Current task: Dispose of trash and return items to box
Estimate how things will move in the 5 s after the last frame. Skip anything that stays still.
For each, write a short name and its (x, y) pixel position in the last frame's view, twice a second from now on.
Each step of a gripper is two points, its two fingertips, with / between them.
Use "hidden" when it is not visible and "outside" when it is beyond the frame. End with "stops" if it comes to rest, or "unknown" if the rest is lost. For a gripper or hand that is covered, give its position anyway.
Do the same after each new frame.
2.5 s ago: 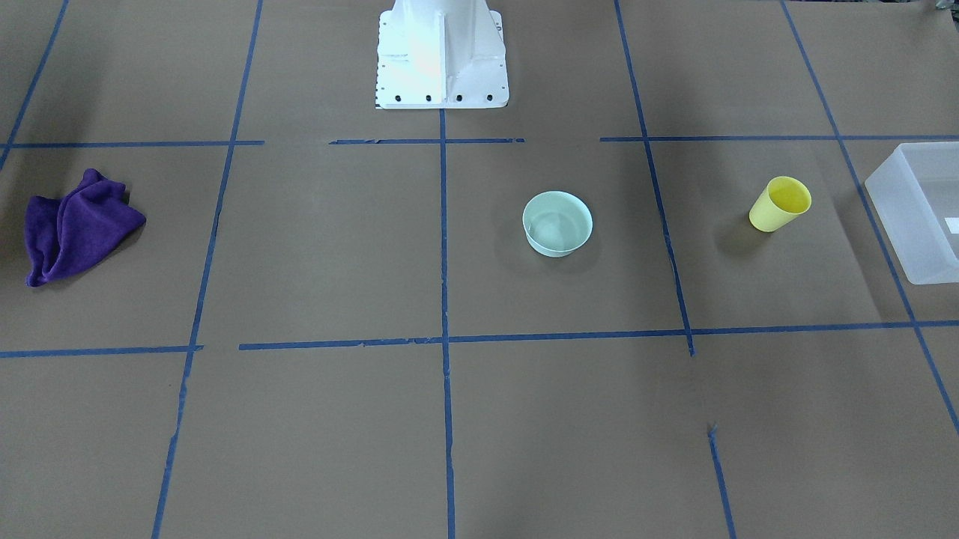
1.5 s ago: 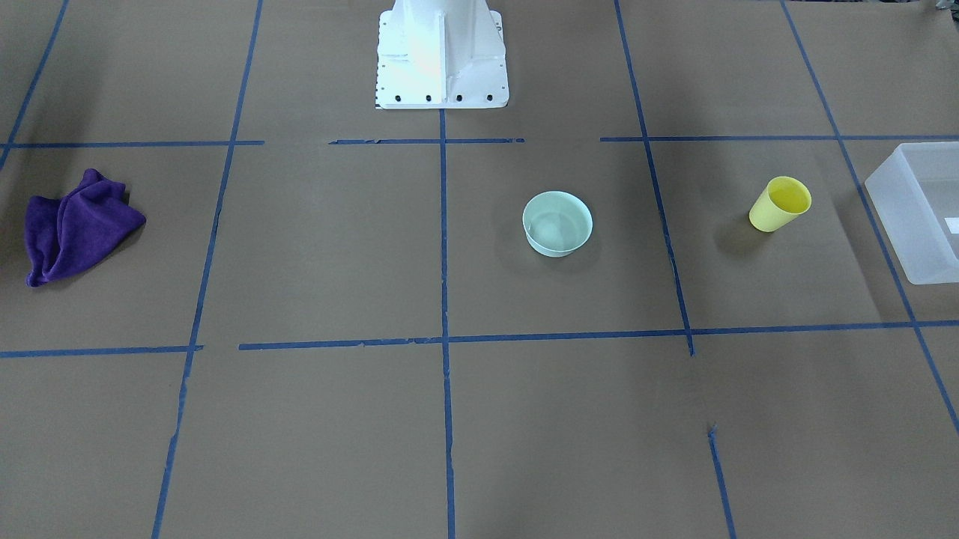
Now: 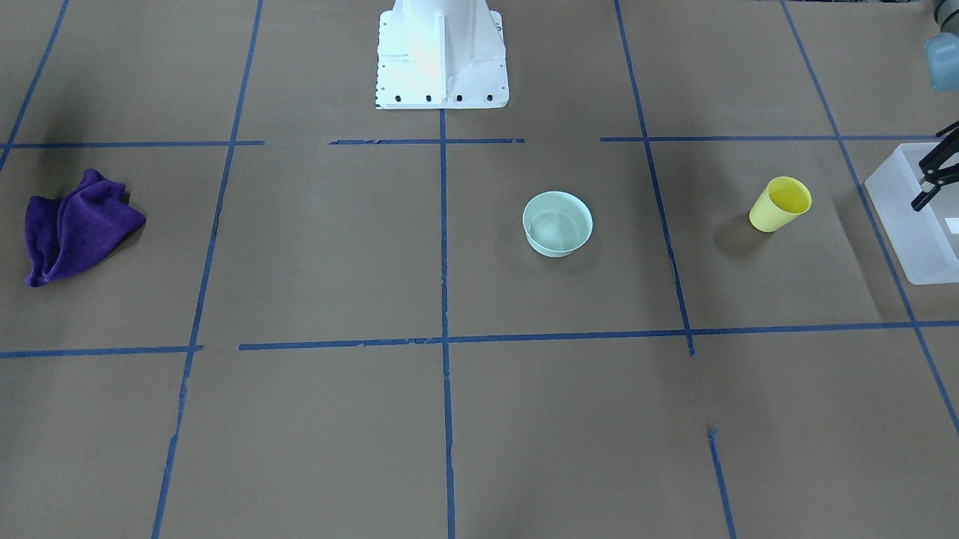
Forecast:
yellow cup: (779, 204) (779, 204) (779, 204) (779, 204) (779, 198) (814, 187) (919, 177) hidden hidden hidden hidden
robot's left gripper: outside/(919, 209) (892, 227)/(839, 216) (824, 219)/(796, 216) (819, 209)/(794, 206) (800, 205)/(799, 205) (826, 188)/(825, 187) (946, 174)/(944, 173) outside outside outside outside

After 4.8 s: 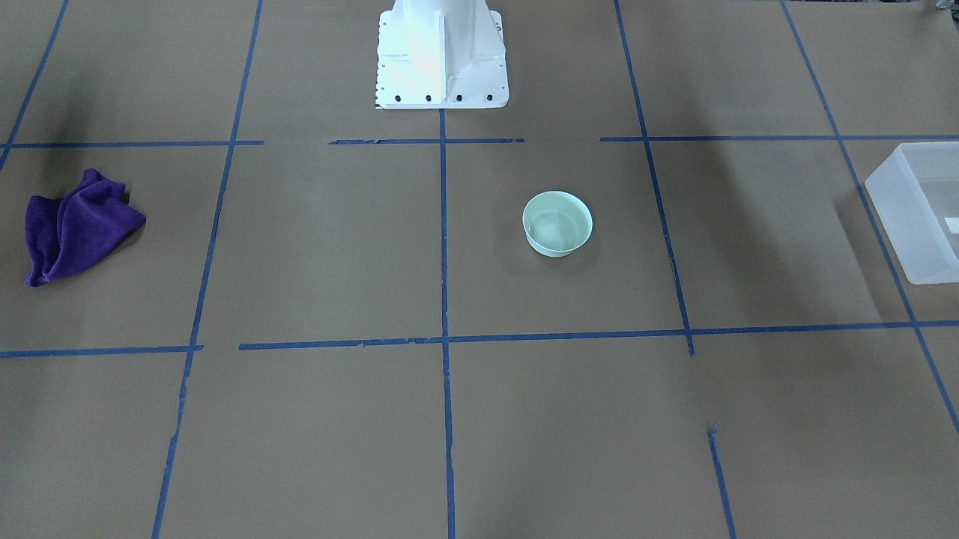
purple cloth: (78, 226) (78, 226) (70, 226) (47, 226) (24, 226) (9, 226) hidden hidden hidden hidden hidden
robot's left gripper: outside outside outside outside outside outside outside outside outside (857, 244)/(795, 227) (678, 236)/(628, 232)
robot's right gripper: outside (70, 211)/(8, 220) (114, 227)/(60, 234) (96, 229)/(87, 230) (41, 205)/(41, 205) outside outside outside outside outside outside

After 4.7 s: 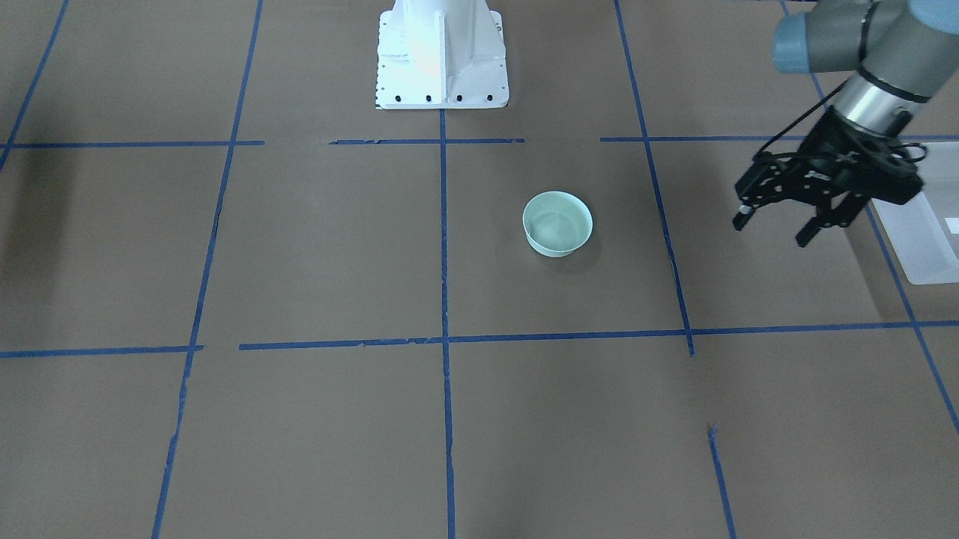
pale green bowl: (557, 223) (557, 223) (557, 223) (571, 223) (623, 223) (674, 223) (807, 219) (940, 209) (954, 174) (955, 183) (953, 202)
robot's left gripper: (794, 244)/(736, 229) (644, 232)/(600, 232) (610, 226)/(576, 230) (589, 221)/(572, 223) (591, 219)/(590, 219) (689, 222)/(688, 222) (851, 220)/(849, 219) outside outside outside outside

